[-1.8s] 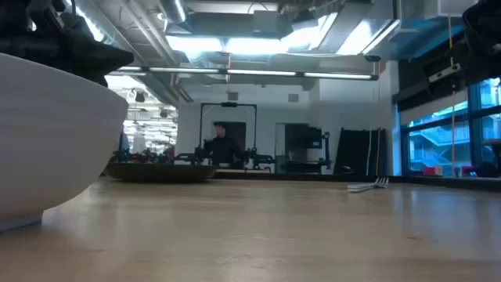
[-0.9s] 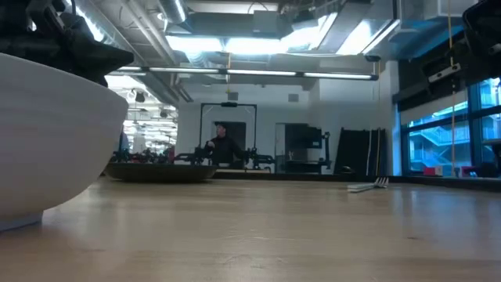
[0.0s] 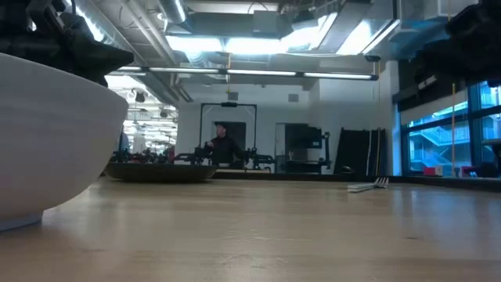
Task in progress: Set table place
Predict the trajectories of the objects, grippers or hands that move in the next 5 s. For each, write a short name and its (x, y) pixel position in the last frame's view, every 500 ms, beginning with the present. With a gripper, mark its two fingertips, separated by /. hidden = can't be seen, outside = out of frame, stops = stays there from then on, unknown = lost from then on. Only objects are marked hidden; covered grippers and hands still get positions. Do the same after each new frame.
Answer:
robot's left gripper: (133, 58)/(133, 58) (134, 59)/(134, 59) (136, 52)/(136, 52) (134, 36)/(133, 33) (137, 42)/(135, 36) (137, 50)/(137, 44) (137, 44)/(136, 38) (145, 30)/(145, 23) (172, 55)/(175, 50) (192, 120)/(195, 117) (190, 144)/(192, 142)
robot's right gripper: (424, 45)/(417, 50) (416, 46)/(411, 53) (396, 24)/(394, 31) (397, 27)/(396, 34) (390, 45)/(389, 51) (388, 52)/(388, 60) (393, 31)/(389, 49) outside outside outside outside

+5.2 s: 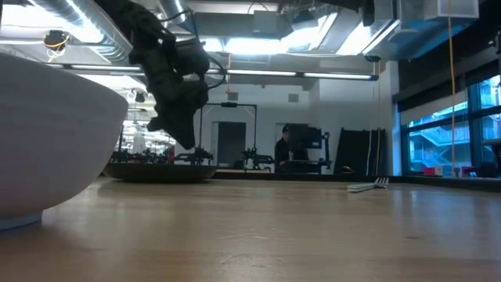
dark shallow plate: (160, 172) (162, 168) (163, 169) (163, 172) (163, 172) (163, 172) (163, 172) (164, 172) (169, 172) (185, 163) (213, 147)
robot's left gripper: (190, 150)/(193, 148) (186, 172)/(189, 171) (188, 170)/(190, 168) (202, 153)/(204, 152) (200, 155)/(203, 154) (203, 155)/(205, 154) (199, 168)/(202, 168) (198, 174)/(201, 174) (202, 173)/(202, 173) (204, 172)/(204, 172) (233, 128)/(233, 128)

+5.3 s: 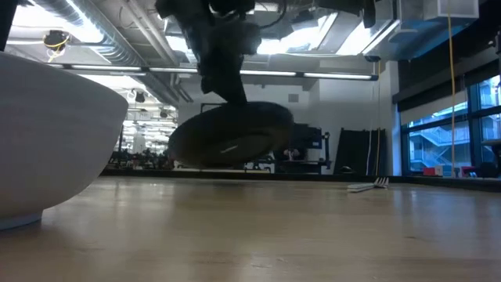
dark shallow plate: (231, 136) (242, 150) (252, 165) (255, 177) (253, 178) stops
robot's left gripper: (245, 110)/(245, 110) (239, 107)/(239, 107) (245, 151)/(245, 151) (265, 169)/(265, 169) (270, 166)/(272, 161) (284, 159)/(290, 152) (315, 127)/(322, 117) (302, 70)/(309, 62) (160, 20)/(162, 10) (59, 50)/(49, 41) (82, 106)/(74, 102)
robot's right gripper: outside/(318, 0) outside/(318, 1) (315, 0)/(319, 13) (316, 7)/(320, 19) (319, 18)/(323, 29) (320, 19)/(323, 29) (322, 25)/(325, 34) (328, 39)/(332, 47) (332, 45)/(336, 53) (332, 44)/(336, 53) (336, 33)/(339, 48)

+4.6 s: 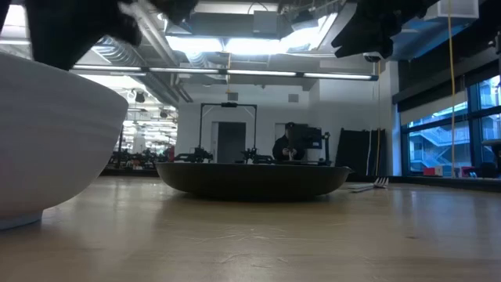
white ribbed bowl: (35, 139) (35, 139) (37, 139) (41, 138) (51, 78) (153, 35) (240, 56) (263, 91) (263, 122) (262, 147) (252, 148)
robot's left gripper: (53, 75)/(43, 68) (82, 106)/(73, 102) (87, 122)/(77, 118) (81, 148)/(72, 145) (56, 104)/(56, 104) (189, 41)/(189, 41) (234, 71)/(234, 71) (238, 111)/(238, 111) (231, 142)/(231, 142) (238, 147)/(238, 147) (231, 147)/(231, 147)
robot's right gripper: (332, 42)/(335, 52) (337, 32)/(339, 47) (344, 22)/(345, 40) (348, 16)/(348, 35) (347, 16)/(348, 35) (349, 19)/(351, 38) (365, 20)/(365, 40) (374, 24)/(373, 43) (379, 31)/(379, 49) stops

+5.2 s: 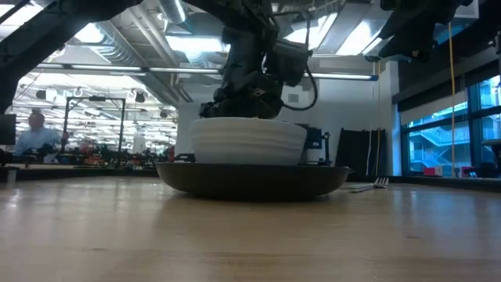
robot's left gripper: (221, 154)/(222, 154) (216, 164)/(220, 163) (216, 162)/(221, 162) (244, 137)/(249, 136) (258, 115)/(262, 114) (275, 135)/(275, 135) (289, 142)/(289, 142) (282, 140)/(282, 140) (296, 79)/(296, 79) (340, 57)/(342, 55) (346, 89)/(352, 84)
robot's right gripper: (381, 33)/(381, 51) (381, 33)/(381, 51) (380, 33)/(380, 51) (380, 33)/(380, 51) (380, 33)/(380, 51) (380, 33)/(380, 51) (380, 33)/(380, 51) (380, 33)/(380, 51) (380, 33)/(380, 51) outside outside

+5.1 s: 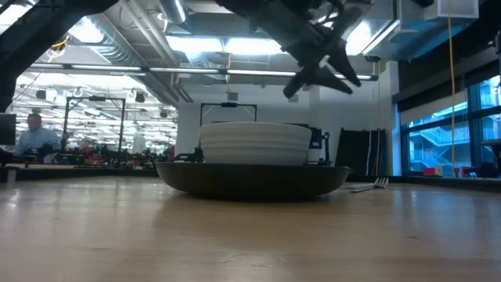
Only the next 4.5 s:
robot's left gripper: (352, 90)/(358, 84) (354, 80)/(359, 74) (315, 42)/(319, 37) outside outside outside outside outside outside outside
robot's right gripper: outside outside/(394, 14) (407, 46)/(418, 57) (370, 101)/(388, 108) (344, 139)/(363, 145) (356, 167)/(375, 170) (356, 180)/(376, 182) (357, 180)/(376, 182) (357, 191)/(376, 193) (366, 192)/(369, 193)

